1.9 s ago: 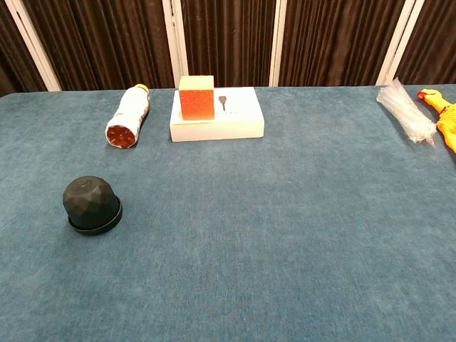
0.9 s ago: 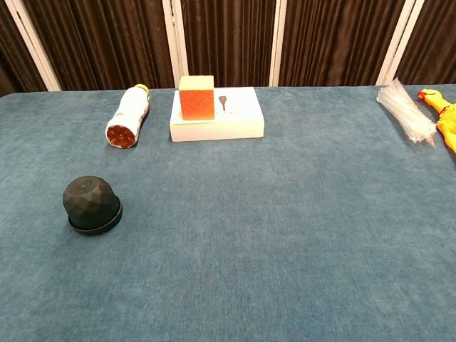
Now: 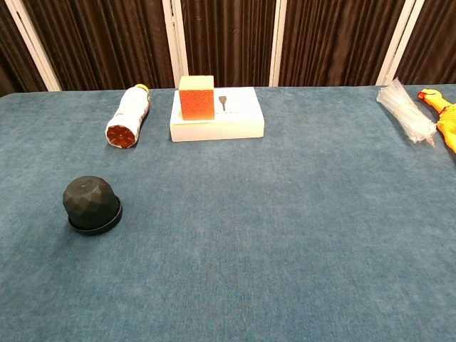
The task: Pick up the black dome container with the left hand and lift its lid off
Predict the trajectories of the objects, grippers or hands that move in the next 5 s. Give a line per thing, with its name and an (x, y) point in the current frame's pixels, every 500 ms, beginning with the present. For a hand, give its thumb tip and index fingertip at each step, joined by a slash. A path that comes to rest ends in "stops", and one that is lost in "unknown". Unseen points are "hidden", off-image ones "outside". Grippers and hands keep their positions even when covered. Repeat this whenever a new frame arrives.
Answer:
black faceted dome lid: (90, 203) (90, 203) (90, 203) (90, 203) (91, 203) (91, 204) (77, 192) (34, 145) hidden hidden (58, 103)
black round base tray: (95, 214) (95, 214) (95, 214) (95, 214) (96, 214) (96, 215) (84, 203) (43, 159) hidden hidden (68, 121)
left robot hand with orange fingertips: outside outside (70, 240)/(61, 169) (85, 235)/(75, 167) (98, 237)/(89, 169) (105, 236)/(95, 170) (95, 223)/(86, 162) (52, 181)/(38, 117) outside outside (77, 147)/(64, 72)

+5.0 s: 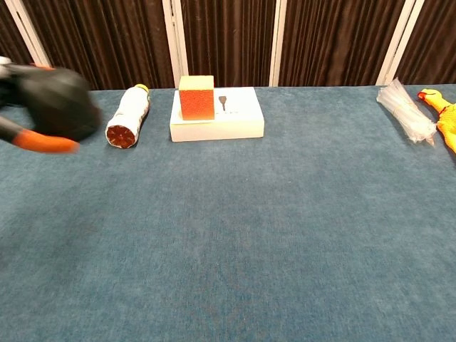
black faceted dome lid: (58, 103) hidden hidden (10, 84) (2, 65) (12, 68) (16, 88) (19, 111) (21, 136) (0, 94) (27, 162)
black round base tray: (68, 121) hidden hidden (15, 108) (4, 87) (21, 92) (25, 109) (28, 130) (30, 152) (0, 110) (35, 176)
left robot hand with orange fingertips: (77, 147)/(64, 72) outside outside (18, 139)/(13, 54) outside (22, 116)/(6, 37) (26, 131)/(10, 57) (29, 152)/(14, 82) (29, 174)/(16, 109) outside (36, 202)/(21, 133)

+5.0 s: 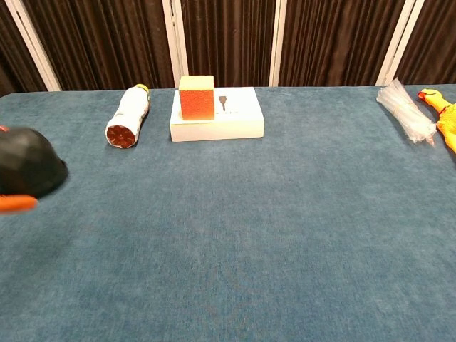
black faceted dome lid: (27, 162) (0, 102) (17, 102) (30, 151) (55, 184) (61, 192) (64, 193) (51, 156) (52, 174) (58, 192) (60, 188)
black round base tray: (35, 176) (0, 118) (26, 120) (36, 164) (58, 196) (67, 202) (70, 203) (61, 170) (59, 188) (61, 207) (68, 216)
left robot hand with orange fingertips: (36, 202)/(21, 133) (6, 148)/(0, 74) (35, 143)/(16, 75) (46, 182)/(26, 128) (65, 211)/(53, 160) (61, 207)/(59, 152) (72, 205)/(74, 156) (64, 168)/(66, 125) (64, 186)/(71, 145) (72, 204)/(80, 167) (70, 199)/(81, 162)

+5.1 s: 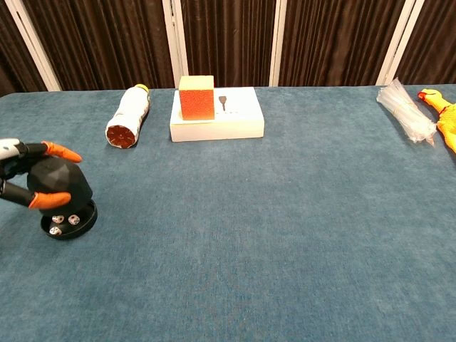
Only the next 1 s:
black faceted dome lid: (60, 186) (97, 174) (136, 195)
left robot hand with orange fingertips: (69, 197)/(81, 160) (108, 184)/(115, 149) (137, 202)/(146, 149)

